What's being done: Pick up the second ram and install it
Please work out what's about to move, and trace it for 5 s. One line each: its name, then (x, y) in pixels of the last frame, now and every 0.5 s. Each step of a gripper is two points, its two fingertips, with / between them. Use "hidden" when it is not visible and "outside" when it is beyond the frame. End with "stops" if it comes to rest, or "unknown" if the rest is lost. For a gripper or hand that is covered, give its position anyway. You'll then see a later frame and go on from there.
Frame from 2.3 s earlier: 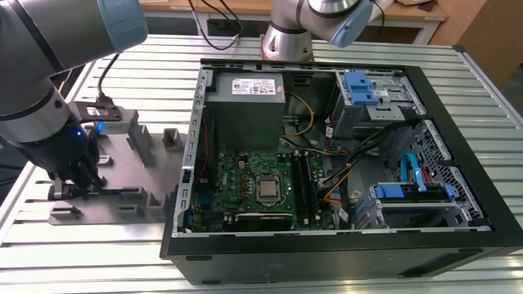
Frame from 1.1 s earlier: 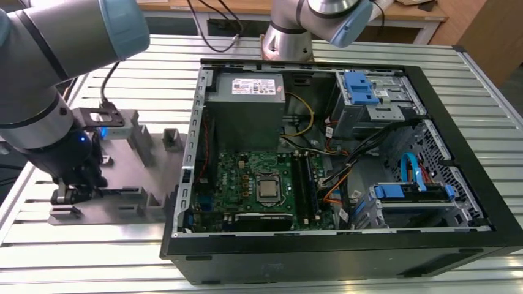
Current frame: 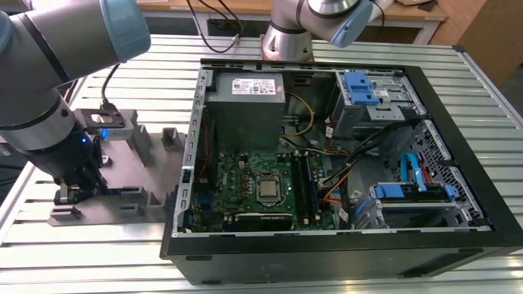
RAM stick: (102, 194) (102, 194) (102, 194) (102, 194) (99, 191) (96, 188) (94, 185) (91, 182) (88, 179) (86, 176) (83, 173)
gripper: (100, 190)/(99, 195) (100, 192)/(100, 192) (100, 192)/(100, 192) (100, 192)/(100, 192) (99, 191)/(99, 192) (96, 188)/(96, 188) (93, 184)/(93, 184) (90, 181)/(90, 181) (88, 178)/(87, 178) (85, 175)/(85, 176) (83, 173)/(83, 173)

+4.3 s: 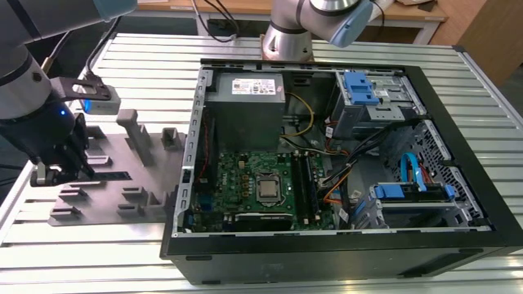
RAM stick: (87, 177) (84, 174) (82, 171) (80, 168) (76, 163) (73, 158) (69, 153) (65, 148) (58, 140) (51, 133) (47, 128)
gripper: (86, 176)/(86, 177) (84, 174)/(84, 174) (81, 171)/(81, 171) (79, 168)/(79, 168) (75, 164)/(75, 164) (71, 159)/(71, 159) (67, 154)/(67, 154) (62, 147)/(61, 148) (56, 141)/(56, 141) (48, 132)/(48, 132) (43, 125)/(42, 126)

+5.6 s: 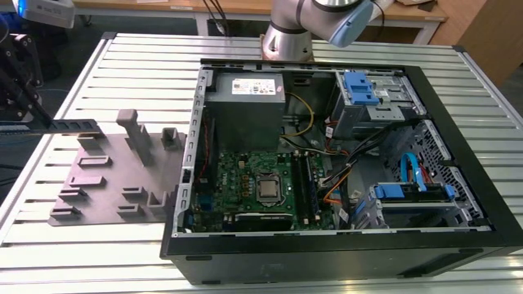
RAM stick: (47, 127) (54, 127) (63, 127) (75, 127) (88, 127) (102, 127) (116, 127) (128, 127) (139, 127) (149, 127) (158, 127)
gripper: (43, 125)/(43, 125) (51, 125)/(51, 126) (63, 125)/(63, 126) (74, 125)/(74, 126) (88, 126)/(87, 126) (102, 126)/(102, 126) (115, 126)/(115, 126) (127, 126)/(127, 127) (138, 126)/(138, 127) (149, 126)/(149, 127) (160, 127)/(160, 127)

